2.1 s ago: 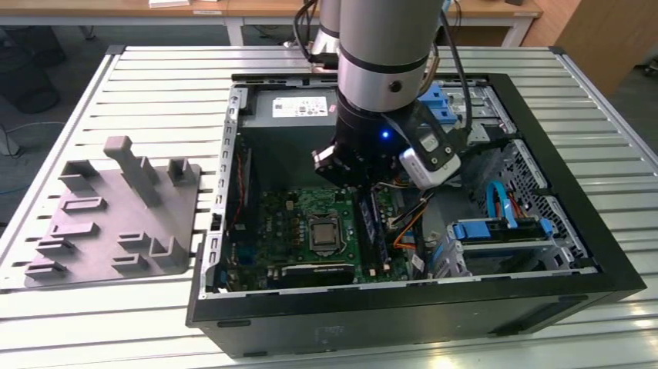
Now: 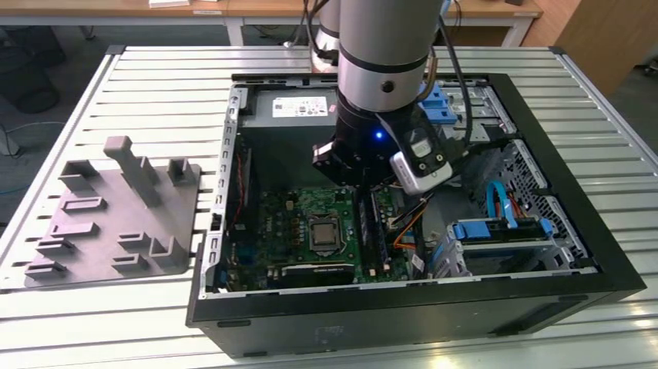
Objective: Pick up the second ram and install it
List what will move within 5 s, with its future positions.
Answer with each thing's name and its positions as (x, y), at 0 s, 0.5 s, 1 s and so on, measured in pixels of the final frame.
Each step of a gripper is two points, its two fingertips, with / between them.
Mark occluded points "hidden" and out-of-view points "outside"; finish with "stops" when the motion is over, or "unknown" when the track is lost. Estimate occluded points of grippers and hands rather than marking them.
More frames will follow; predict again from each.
RAM stick: (363, 196) (363, 197) (363, 198) (363, 199) (363, 201) (363, 204) (363, 207) (363, 209) (363, 211) stops
gripper: (366, 200)/(363, 200) (366, 200)/(363, 200) (366, 201)/(363, 201) (366, 204)/(363, 204) (366, 208)/(363, 208) (365, 212)/(362, 212) (365, 215)/(362, 215) (364, 218)/(362, 218) (364, 221)/(361, 221) stops

